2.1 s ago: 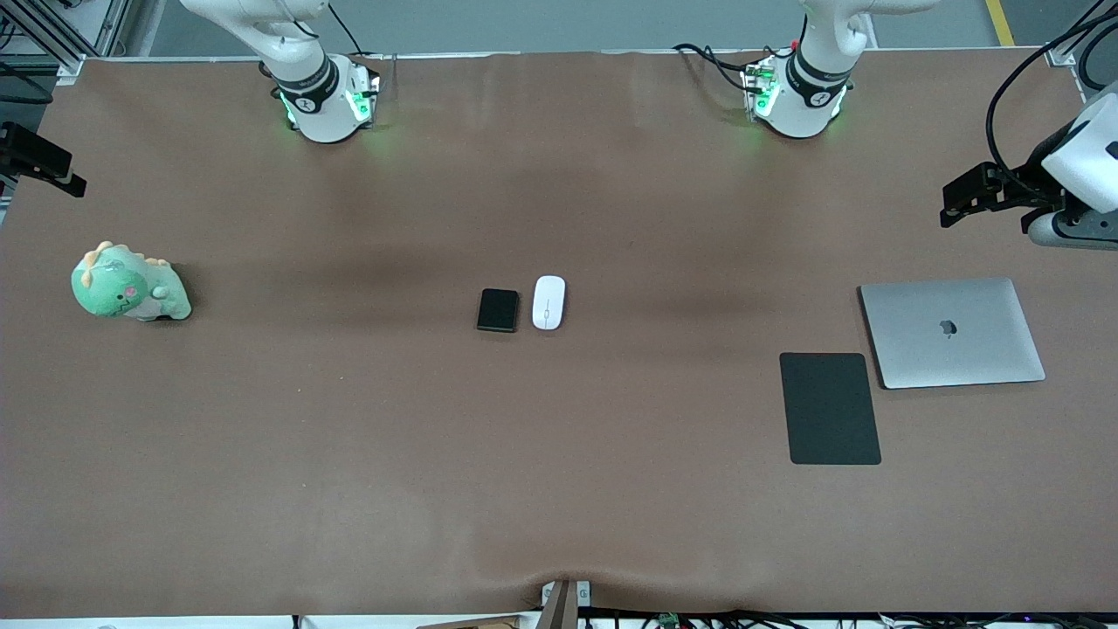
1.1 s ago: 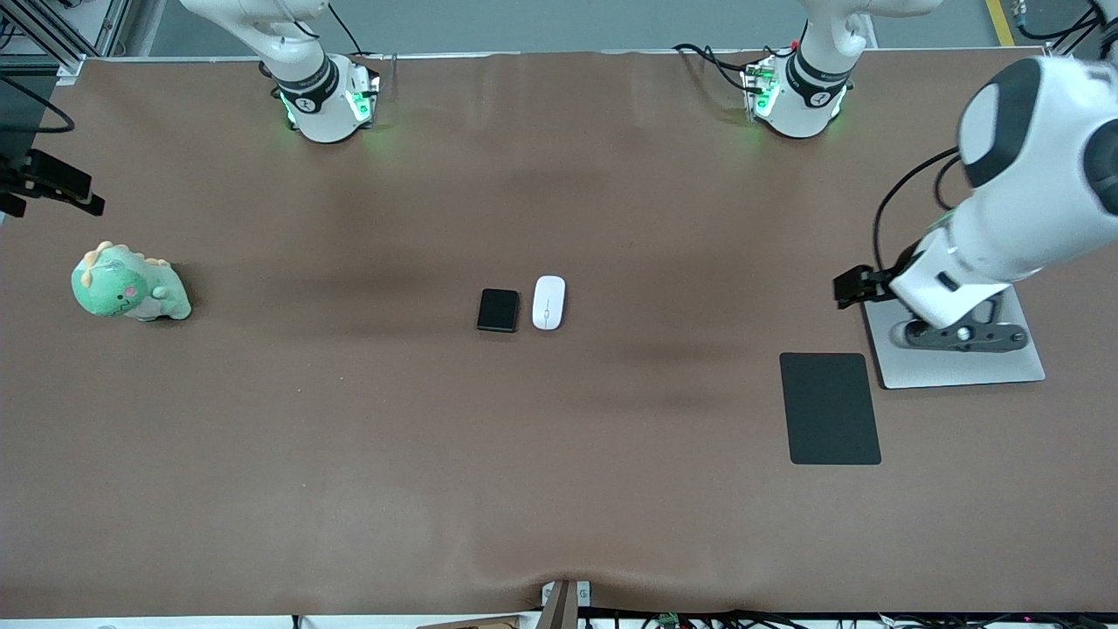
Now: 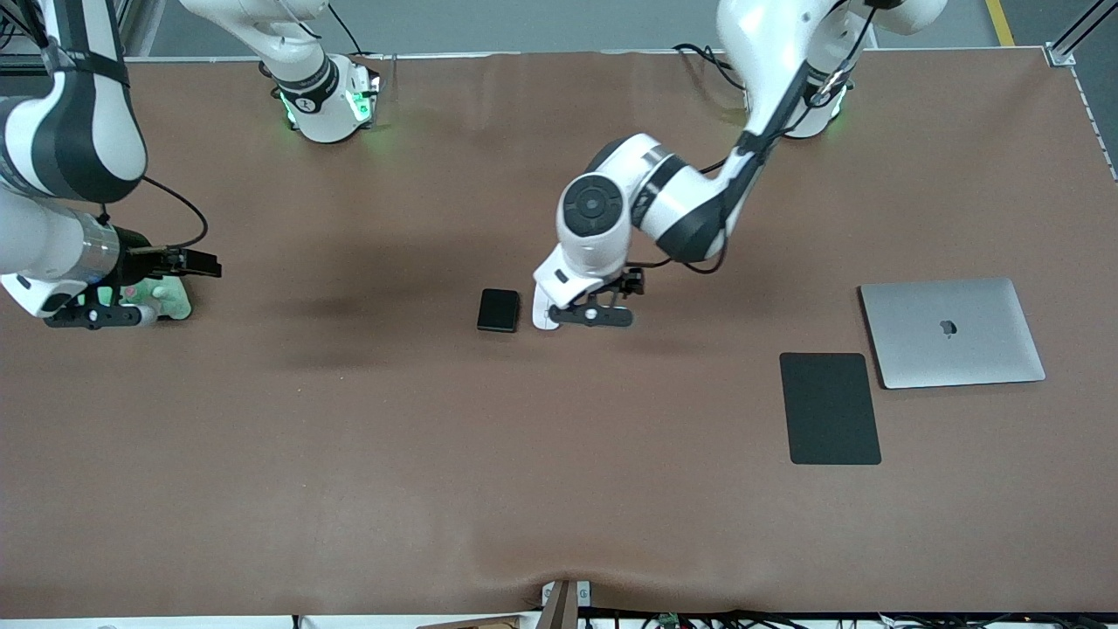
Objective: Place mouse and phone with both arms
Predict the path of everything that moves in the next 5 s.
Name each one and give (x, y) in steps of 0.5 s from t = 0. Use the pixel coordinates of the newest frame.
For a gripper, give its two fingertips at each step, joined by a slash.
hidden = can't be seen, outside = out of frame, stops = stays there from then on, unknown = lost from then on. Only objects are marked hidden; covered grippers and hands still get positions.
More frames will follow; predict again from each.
white computer mouse: (548, 302) (548, 302) (548, 302) (548, 302) (551, 315) hidden (779, 405) (824, 403) (838, 398) stops
small black phone: (498, 309) (498, 309) (498, 309) (498, 309) (498, 309) (498, 309) (498, 309) (498, 309) (498, 309) (493, 305) (441, 304)
robot's left gripper: (571, 289)/(620, 293) (528, 283)/(573, 288) (523, 294)/(566, 299) (524, 299)/(565, 303) (533, 314)/(562, 316) (626, 379)/(658, 374) (752, 411)/(783, 407) (824, 411)/(855, 408) (822, 396)/(852, 396) (823, 400)/(868, 402) (858, 407)/(911, 409)
robot's right gripper: (165, 273)/(218, 271) (182, 279)/(233, 277) (208, 268)/(255, 266) (220, 276)/(267, 274) (299, 306)/(343, 299) (380, 306)/(423, 305) (449, 308)/(491, 312) (477, 308)/(517, 314) (481, 307)/(522, 313) (477, 306)/(517, 313) (439, 302)/(476, 308)

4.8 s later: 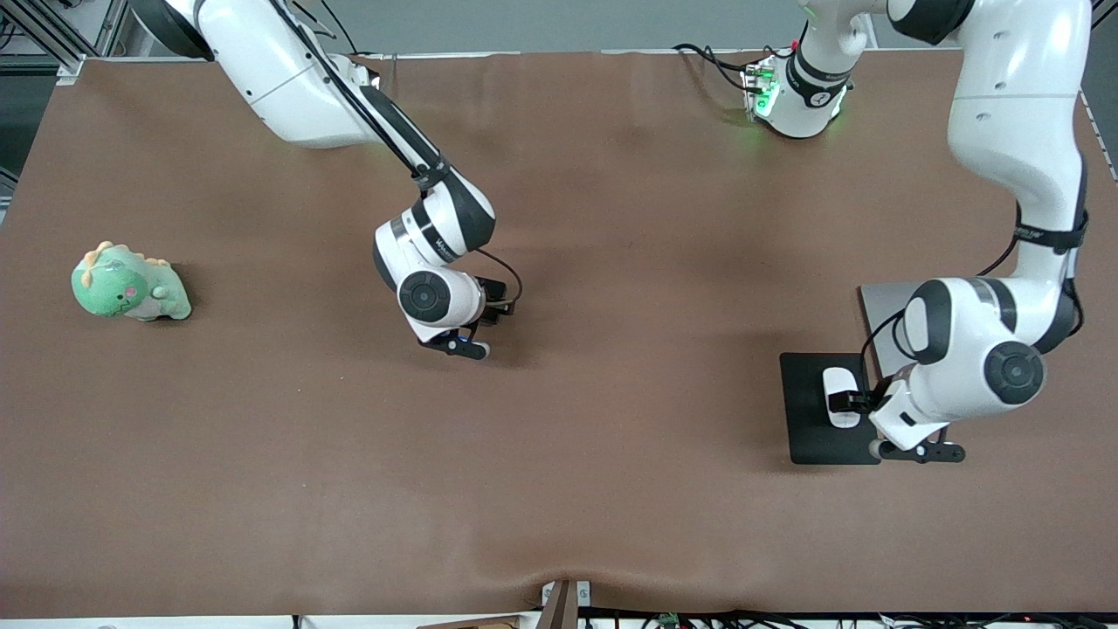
small black phone: (487, 301) (392, 308) (311, 309) (278, 303) stops
robot's left gripper: (835, 408)/(885, 410) (887, 388)/(947, 390) (915, 308)/(981, 312) (935, 226)/(1007, 231) (954, 217)/(1029, 225) (959, 202)/(1035, 211) (962, 193)/(1040, 202) stops
robot's right gripper: (468, 296)/(502, 304) (382, 311)/(419, 315) (282, 309)/(317, 308) (255, 303)/(288, 300) (251, 303)/(290, 300) (227, 343)/(272, 338) (233, 388)/(282, 379) (122, 430)/(187, 422) (55, 355)/(125, 342) (34, 242)/(100, 237) (54, 186)/(116, 193)

